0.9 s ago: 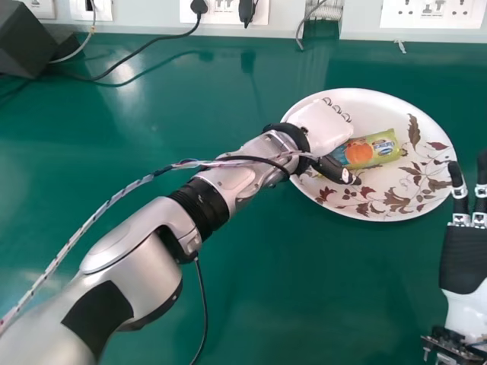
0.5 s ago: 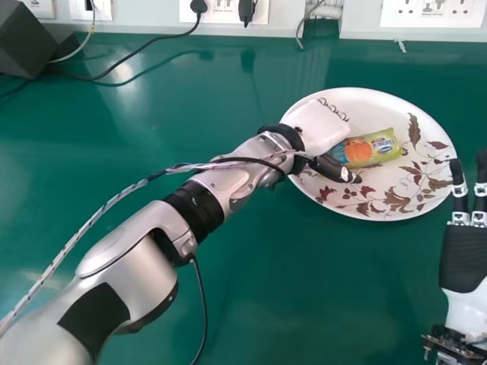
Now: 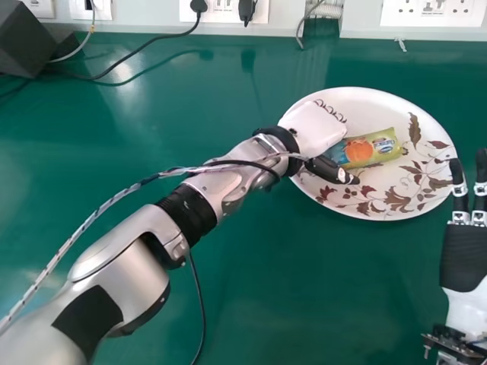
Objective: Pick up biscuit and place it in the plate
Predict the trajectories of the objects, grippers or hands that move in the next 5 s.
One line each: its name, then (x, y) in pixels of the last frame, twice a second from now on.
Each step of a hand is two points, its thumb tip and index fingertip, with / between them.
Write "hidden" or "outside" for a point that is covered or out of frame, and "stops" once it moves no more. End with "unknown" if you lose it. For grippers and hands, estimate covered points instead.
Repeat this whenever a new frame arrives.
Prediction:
left robot hand: (358, 181)/(351, 135) (361, 185)/(357, 132) (356, 180)/(351, 125) (353, 175)/(346, 119) (350, 170)/(342, 113) (348, 165)/(337, 107) (338, 160)/(326, 101) (328, 155)/(314, 96) (318, 150)/(305, 96) (300, 129)/(290, 80) (268, 100)/(268, 64)

